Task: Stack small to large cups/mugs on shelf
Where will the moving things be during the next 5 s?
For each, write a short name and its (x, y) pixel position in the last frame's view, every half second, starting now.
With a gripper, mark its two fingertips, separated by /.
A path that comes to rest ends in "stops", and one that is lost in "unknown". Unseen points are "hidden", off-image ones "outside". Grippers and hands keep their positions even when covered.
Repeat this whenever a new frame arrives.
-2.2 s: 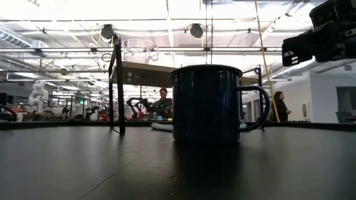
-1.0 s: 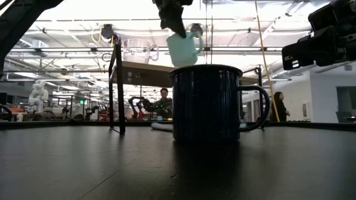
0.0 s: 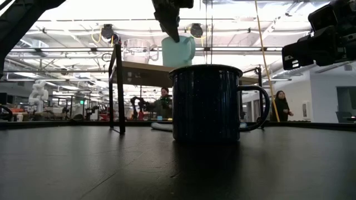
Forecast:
left gripper: (177, 42)/(176, 43) (179, 44)/(178, 45) (180, 46)/(179, 47) (180, 47)/(179, 47) (178, 49)/(176, 49) (176, 42)/(172, 43) outside outside outside outside (95, 37)/(86, 27)

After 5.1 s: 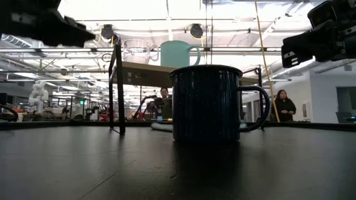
left gripper: (95, 37)/(86, 27) (89, 49)/(81, 40) (86, 56)/(80, 47) (87, 58)/(80, 49) (87, 58)/(80, 49) stops
right gripper: (281, 47)/(283, 40) (281, 42)/(283, 34) (274, 28)/(278, 21) (246, 20)/(253, 13) (233, 42)/(233, 31) (218, 55)/(217, 40) (207, 60)/(210, 43) (203, 72)/(201, 55) (207, 76)/(202, 62) (210, 77)/(204, 67) (212, 78)/(205, 68)

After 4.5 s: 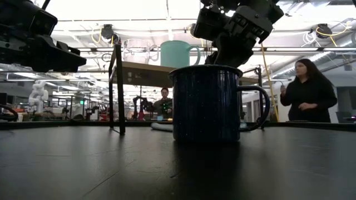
dark blue enamel mug: (211, 103) (212, 104) (218, 103) (224, 103) (216, 102) (214, 103) (223, 104) (226, 104) (229, 104) (230, 103) (231, 96)
left gripper: (86, 60)/(80, 51) (86, 60)/(80, 52) (86, 61)/(80, 52) (86, 62)/(80, 52) (85, 66)/(79, 54) (84, 69)/(79, 56) stops
right gripper: (210, 77)/(204, 68) (212, 78)/(205, 68) (213, 76)/(205, 67) (210, 74)/(205, 66) (204, 73)/(204, 67) (204, 74)/(205, 69) (208, 77)/(205, 71) (212, 79)/(208, 74) (215, 81)/(211, 76) (217, 81)/(213, 77) (216, 75)/(213, 72)

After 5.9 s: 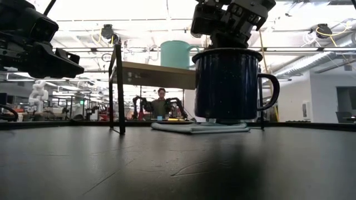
dark blue enamel mug: (231, 84) (229, 72) (226, 41) (223, 29) (221, 33) (218, 45) (217, 55) (217, 60) (215, 60) (213, 61) (217, 61)
left gripper: (84, 70)/(79, 57) (84, 70)/(79, 57) (84, 70)/(79, 57) (83, 71)/(79, 57) (83, 73)/(79, 57) (82, 74)/(79, 57) (82, 75)/(79, 58) (81, 78)/(79, 60) stops
right gripper: (215, 63)/(212, 62) (215, 51)/(212, 50) (216, 23)/(214, 23) (219, 15)/(217, 15) (222, 23)/(220, 23) (221, 38)/(219, 38) (218, 50)/(217, 50) (217, 55)/(216, 55) (216, 55)/(214, 55) (213, 57)/(211, 57) (218, 58)/(215, 56)

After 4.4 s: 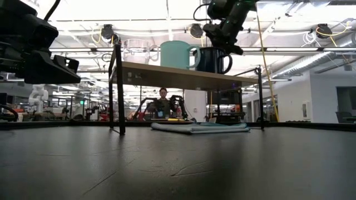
left gripper: (80, 79)/(78, 62) (80, 79)/(78, 62) (80, 79)/(78, 62) (80, 79)/(78, 62) (82, 74)/(79, 59) (84, 66)/(79, 54) (87, 58)/(80, 49) (85, 47)/(80, 43) (90, 49)/(85, 46) (95, 51)/(90, 48) (100, 53)/(96, 51)
right gripper: (212, 57)/(210, 57) (217, 58)/(215, 57) (218, 57)/(213, 55) (218, 52)/(212, 48) (225, 40)/(222, 37) (237, 28)/(237, 25) (249, 16)/(252, 13) (262, 27)/(265, 24) (263, 33)/(266, 31) (265, 39)/(268, 37) (266, 47)/(269, 46)

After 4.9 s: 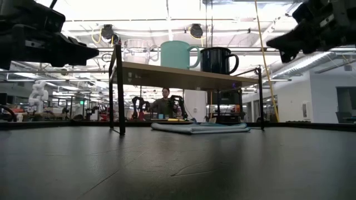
left gripper: (99, 52)/(95, 51) (101, 53)/(98, 52) (102, 53)/(100, 52) (100, 64)/(97, 62) stops

